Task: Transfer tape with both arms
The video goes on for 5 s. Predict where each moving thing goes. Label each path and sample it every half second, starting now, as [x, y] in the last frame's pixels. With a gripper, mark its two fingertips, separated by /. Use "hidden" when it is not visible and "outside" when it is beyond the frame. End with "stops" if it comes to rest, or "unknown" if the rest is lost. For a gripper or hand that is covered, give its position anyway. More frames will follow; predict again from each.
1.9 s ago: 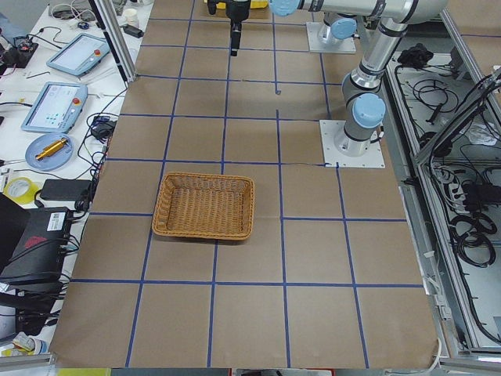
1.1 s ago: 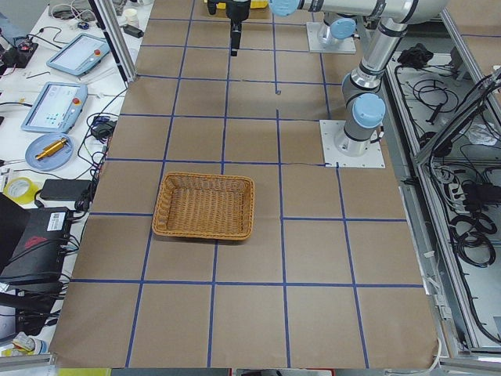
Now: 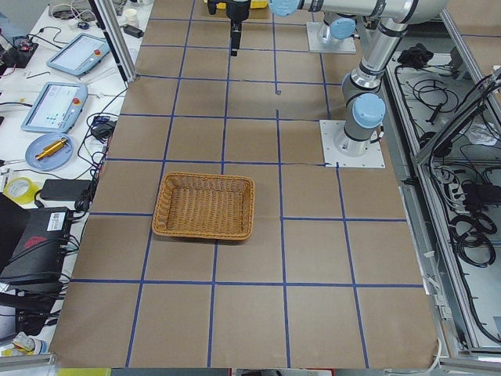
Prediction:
robot's right gripper: outside outside outside outside outside outside outside outside outside outside [216, 8]/[219, 7]

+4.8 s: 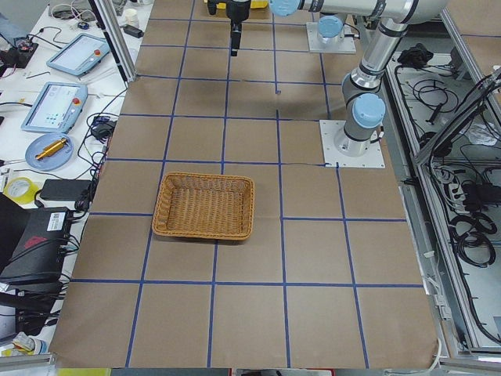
yellow tape roll: hidden hidden [237, 58] [245, 69] [250, 76] stops
robot's left gripper: [234, 57]/[234, 41] [234, 57]/[233, 41] [234, 57]/[233, 41] [234, 57]/[233, 41] [235, 56]/[234, 40] [237, 56]/[236, 40] [237, 57]/[236, 42] [240, 58]/[237, 43] [251, 67]/[247, 54] [254, 80]/[252, 68] [254, 86]/[251, 75]
robot's right gripper: outside [217, 38]/[220, 37] [233, 68]/[236, 66] [239, 79]/[242, 77] [246, 83]/[248, 81] [244, 85]/[251, 79] [223, 57]/[234, 48] [223, 12]/[232, 3] outside outside outside

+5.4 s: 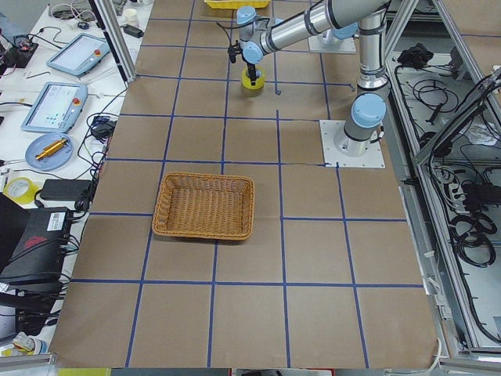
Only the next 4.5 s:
yellow tape roll: [253, 78] [242, 87] [232, 97] [221, 106] [215, 143] [209, 182] [205, 202] stops
robot's left gripper: [255, 89]/[253, 79] [253, 86]/[252, 83] [235, 84]/[235, 81] [219, 116]/[220, 112] [208, 175]/[209, 170] [201, 212]/[203, 207] [193, 209]/[198, 198] [180, 156]/[189, 138] [213, 96]/[214, 79] [237, 62]/[235, 47]

